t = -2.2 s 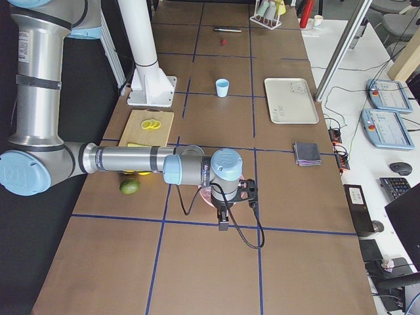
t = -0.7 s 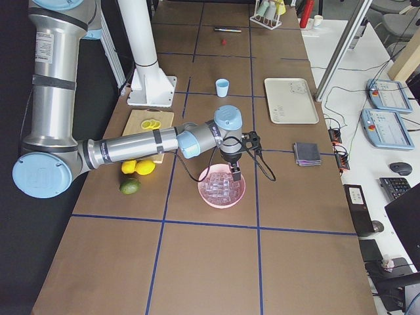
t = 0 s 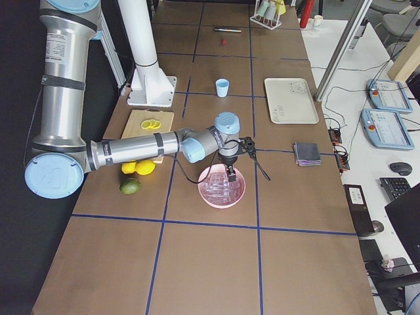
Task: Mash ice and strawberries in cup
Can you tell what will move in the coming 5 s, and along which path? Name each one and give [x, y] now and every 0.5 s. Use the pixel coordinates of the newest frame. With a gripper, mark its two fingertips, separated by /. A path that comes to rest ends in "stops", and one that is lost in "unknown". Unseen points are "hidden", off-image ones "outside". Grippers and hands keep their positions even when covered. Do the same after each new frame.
clear ice cube: [228, 184] [228, 184] [228, 184] [228, 184] [228, 184] [228, 184] [229, 177] [231, 166] [239, 117] [232, 98] [225, 81]
robot's right gripper: [225, 167]/[229, 181] [224, 173]/[227, 183] [224, 176]/[227, 184] [226, 177]/[229, 185] [225, 178]/[228, 185] [225, 179]/[227, 185] [225, 178]/[226, 183] [231, 153]/[232, 157] [239, 113]/[239, 117] [232, 89]/[232, 92] [226, 80]/[225, 82]

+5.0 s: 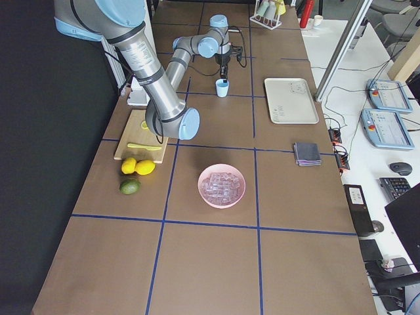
robot's right gripper: [226, 80]/[225, 82] [223, 79]/[222, 82] [224, 80]/[223, 84] [225, 75]/[224, 85] [232, 82]/[232, 92] [229, 107]/[233, 118] [224, 142]/[231, 156] [211, 167]/[217, 183] [214, 177]/[218, 194] stops

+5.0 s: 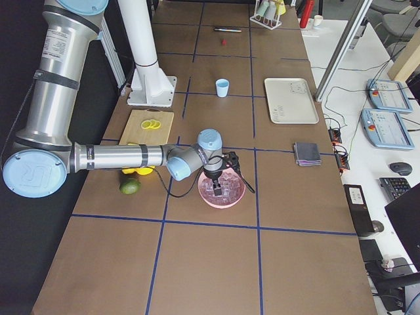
clear ice cube: [217, 188] [217, 188] [220, 172] [225, 145] [231, 118] [229, 97] [227, 81] [224, 79] hidden hidden hidden
robot's right gripper: [213, 178]/[217, 193] [214, 181]/[217, 191] [214, 182]/[216, 187] [219, 155]/[221, 160] [230, 116]/[231, 120] [229, 89]/[229, 92] [227, 77]/[227, 80] [226, 79]/[225, 81] [223, 81]/[223, 84] [223, 80]/[222, 84] [223, 74]/[222, 84]

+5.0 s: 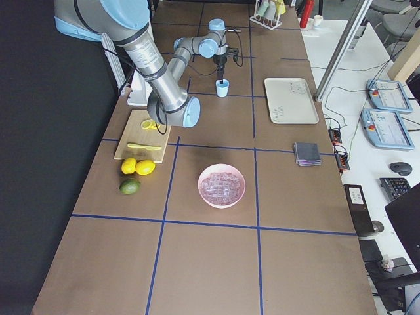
robot's right gripper: [223, 74]/[222, 84] [227, 78]/[227, 88] [232, 102]/[235, 114] [230, 138]/[237, 152] [223, 161]/[232, 177] [221, 177]/[229, 192] [222, 180]/[227, 194] [222, 182]/[225, 195] [222, 184]/[224, 197] [223, 186]/[224, 198] [225, 186]/[227, 198]

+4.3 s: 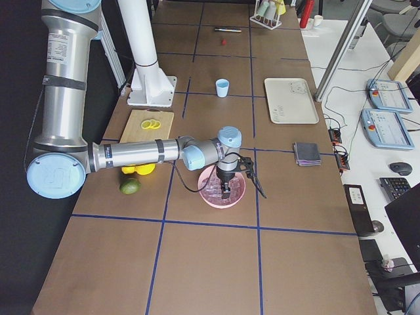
clear ice cube: [229, 193] [229, 193] [229, 193] [229, 193] [229, 193] [230, 186] [233, 154] [235, 118] [235, 89] [230, 86] [225, 82]
robot's right gripper: [223, 185]/[224, 198] [224, 186]/[225, 198] [227, 186]/[228, 198] [227, 186]/[228, 197] [226, 190]/[227, 196] [228, 184]/[229, 189] [234, 149]/[235, 153] [239, 109]/[240, 113] [233, 81]/[234, 84] [225, 72]/[225, 75] [224, 78]/[224, 80]

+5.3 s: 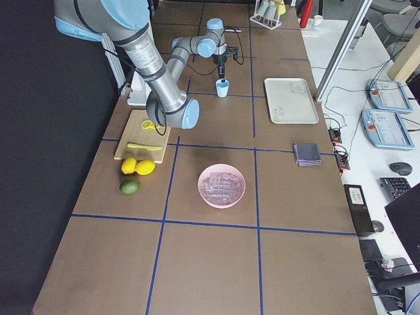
robot's left gripper: outside/[229, 2] outside/[229, 2] outside/[229, 2] outside/[229, 2] outside/[233, 2] outside/[240, 1] [247, 0]/[244, 5] [239, 22]/[236, 27] [230, 34]/[227, 39] [226, 36]/[223, 42] [225, 39]/[222, 44]
robot's right gripper: [223, 80]/[223, 82] [222, 77]/[222, 84] [230, 75]/[230, 84] [245, 95]/[248, 107] [245, 129]/[253, 144] [229, 168]/[237, 187] [211, 191]/[216, 214] [209, 191]/[213, 214] stops

